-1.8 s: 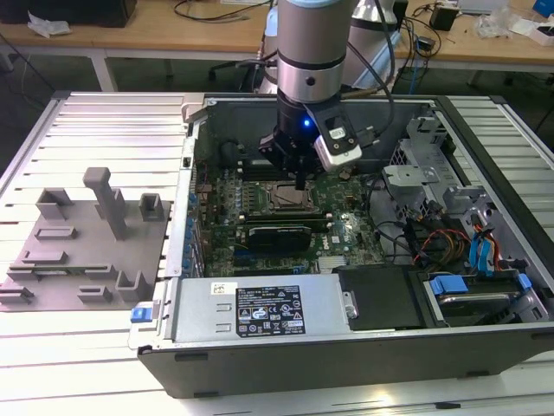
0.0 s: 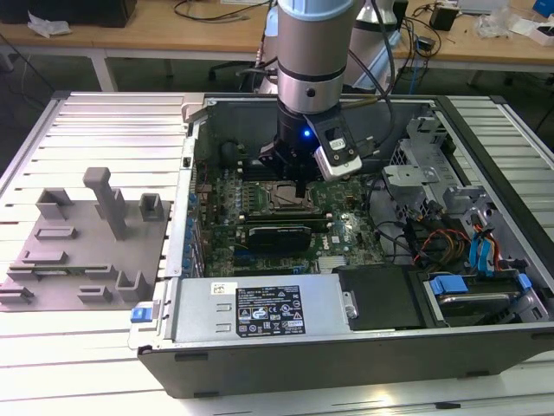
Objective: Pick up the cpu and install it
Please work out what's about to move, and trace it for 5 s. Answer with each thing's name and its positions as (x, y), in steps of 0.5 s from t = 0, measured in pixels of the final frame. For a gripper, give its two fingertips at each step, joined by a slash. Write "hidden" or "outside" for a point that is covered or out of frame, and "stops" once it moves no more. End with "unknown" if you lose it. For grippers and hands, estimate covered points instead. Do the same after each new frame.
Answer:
metal CPU socket lever: (299, 198) (296, 201) (292, 205) (289, 208) stops
gripper: (300, 196)/(300, 196) (289, 204)/(289, 204) (286, 206)/(286, 206) (280, 208)/(280, 208) (274, 211)/(274, 211) stops

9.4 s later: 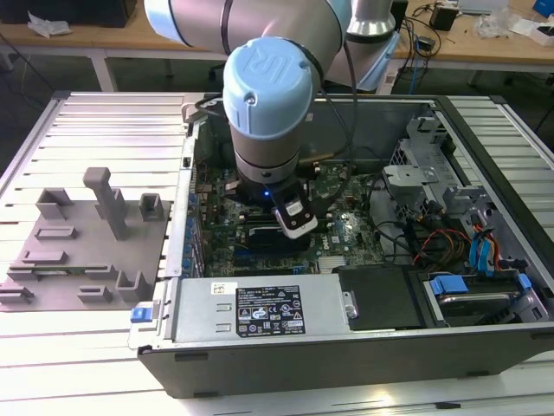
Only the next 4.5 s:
gripper: (267, 210)/(267, 210) (266, 210)/(266, 210) (266, 209)/(266, 209) (266, 207)/(265, 207) (266, 204)/(266, 204) (268, 206)/(267, 206) (273, 215)/(272, 215) (278, 212)/(277, 212) (277, 203)/(277, 203) (282, 195)/(281, 195)

